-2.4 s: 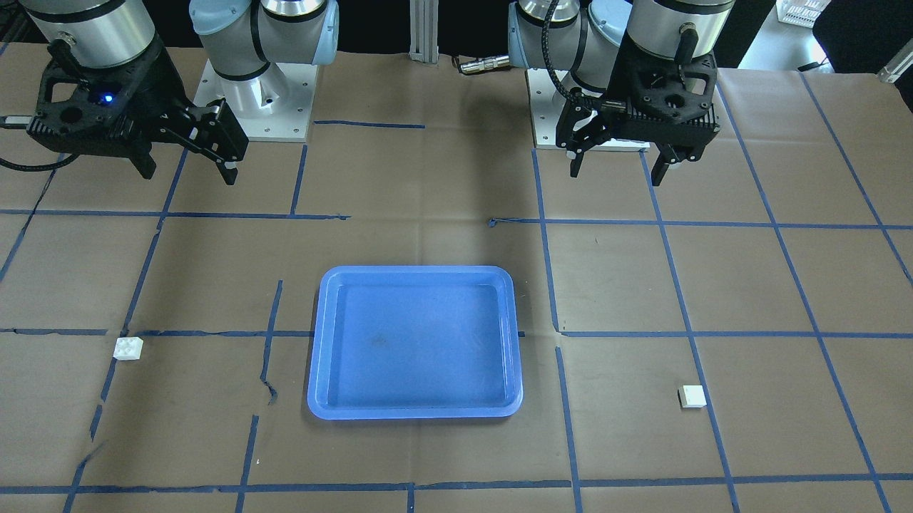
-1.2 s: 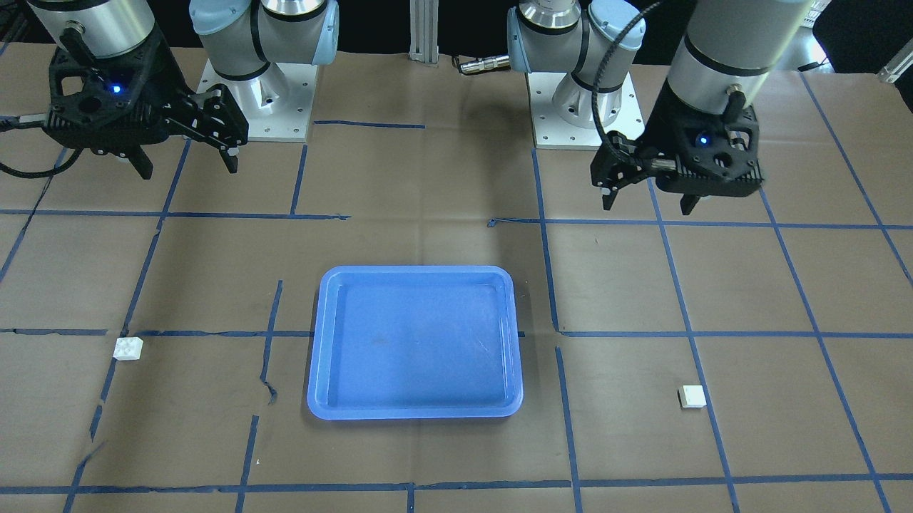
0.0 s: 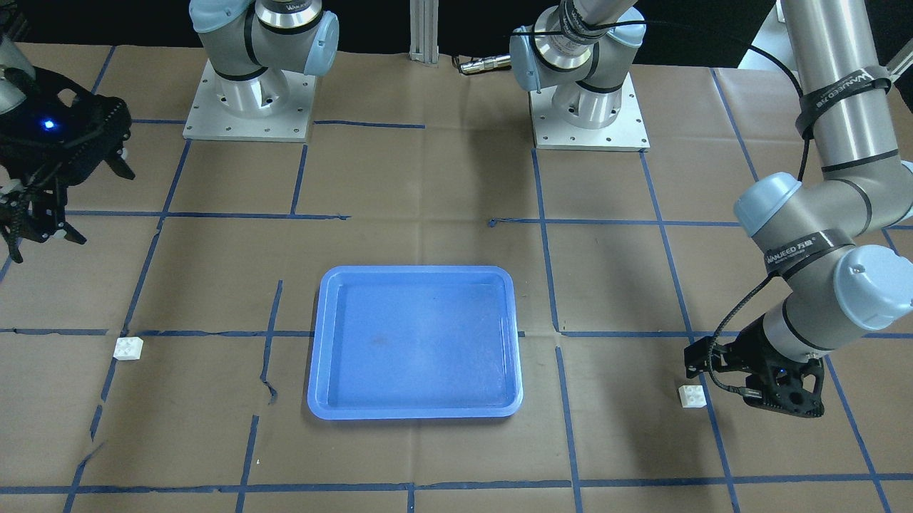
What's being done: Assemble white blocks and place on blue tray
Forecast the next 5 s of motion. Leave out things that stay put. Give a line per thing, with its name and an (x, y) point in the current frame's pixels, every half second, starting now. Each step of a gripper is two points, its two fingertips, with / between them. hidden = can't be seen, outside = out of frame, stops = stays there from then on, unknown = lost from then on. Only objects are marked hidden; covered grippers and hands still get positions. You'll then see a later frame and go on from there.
white block: (692, 396) (692, 396) (696, 397) (701, 397) (590, 363) (474, 328) (445, 323) (428, 321) stops
robot's left gripper: (743, 385)/(688, 373) (726, 397)/(675, 388) (715, 398)/(676, 391) (710, 397)/(690, 394) (639, 382)/(618, 374) (476, 330)/(461, 316) (436, 316)/(432, 298) (430, 328)/(430, 310) (429, 333)/(428, 315) (428, 337)/(427, 303) (438, 289)/(435, 240)
robot's right gripper: (127, 181)/(81, 238) (30, 210)/(8, 276) (12, 235)/outside (39, 275)/(17, 338) (77, 308)/(63, 365) (107, 327)/(94, 380) (123, 325)/(111, 377) (129, 318)/(118, 368) (131, 322)/(122, 362) (128, 334)/(123, 356) (104, 333)/(98, 353)

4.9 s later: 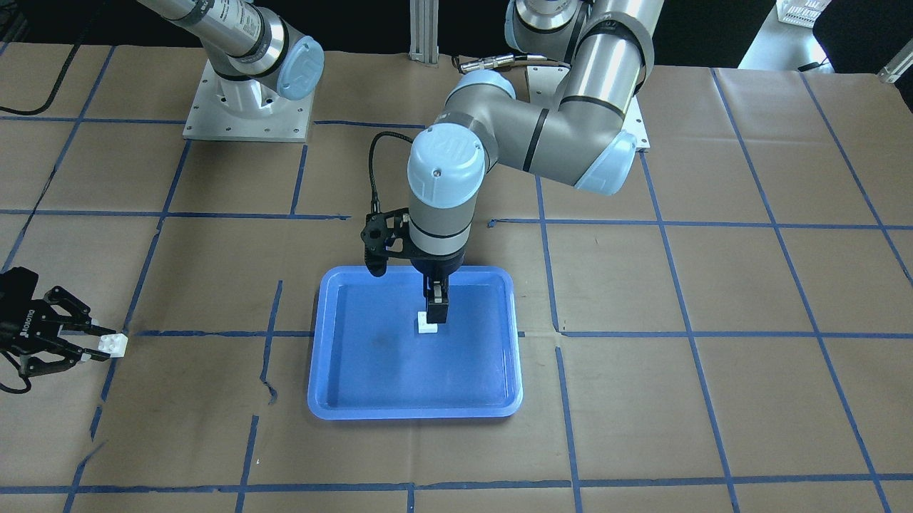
white block: (113, 345) (176, 334) (239, 323) (303, 312) (342, 318) (377, 326) (395, 325) (401, 321) stops
robot's left gripper: (433, 312)/(430, 264) (464, 208)/(458, 154) (517, 159)/(483, 111) (579, 139)/(513, 115) (651, 137)/(580, 130) (681, 145)/(609, 145) stops
robot's right gripper: (112, 336)/(107, 355) (108, 321)/(101, 342) (201, 308)/(198, 330) (301, 303)/(300, 323) (362, 309)/(359, 328) (384, 319)/(380, 337) (397, 316)/(394, 334) (405, 312)/(402, 330) stops

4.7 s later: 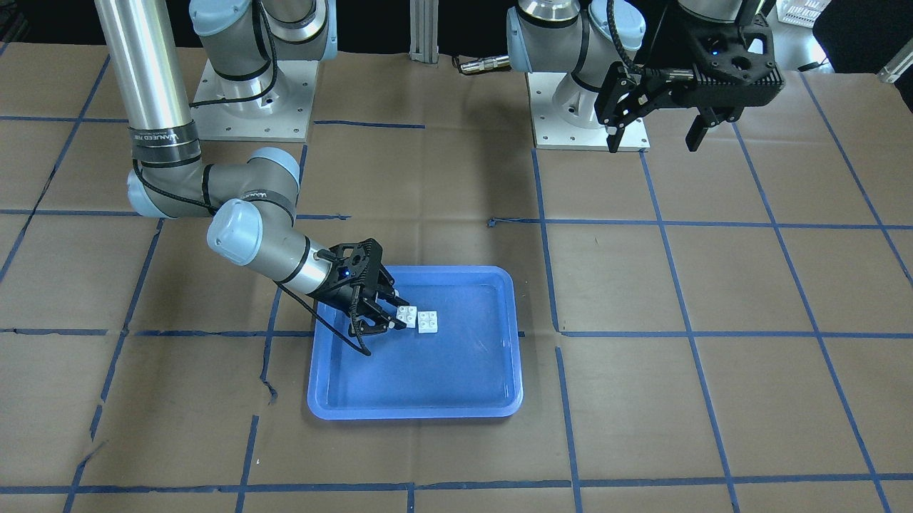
robot's right gripper: (406, 308)/(403, 325) (407, 309)/(404, 326) (407, 309)/(405, 326) (408, 309)/(405, 327) (408, 311)/(406, 328) (409, 311)/(406, 329) (409, 312)/(406, 329) (409, 311)/(406, 330) (409, 307)/(405, 333) (408, 305)/(403, 335) (396, 310)/(382, 359)

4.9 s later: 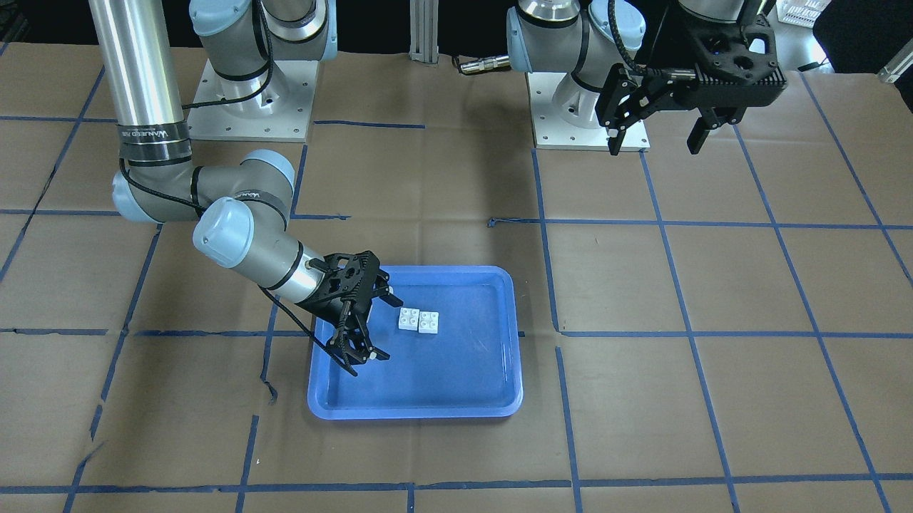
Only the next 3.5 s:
robot's right gripper: (401, 307)/(389, 353) (382, 303)/(363, 355) (344, 283)/(307, 331) (300, 252)/(240, 275) (240, 188)/(168, 188) (249, 159)/(177, 155) (250, 168)/(179, 164) (248, 177)/(176, 173)

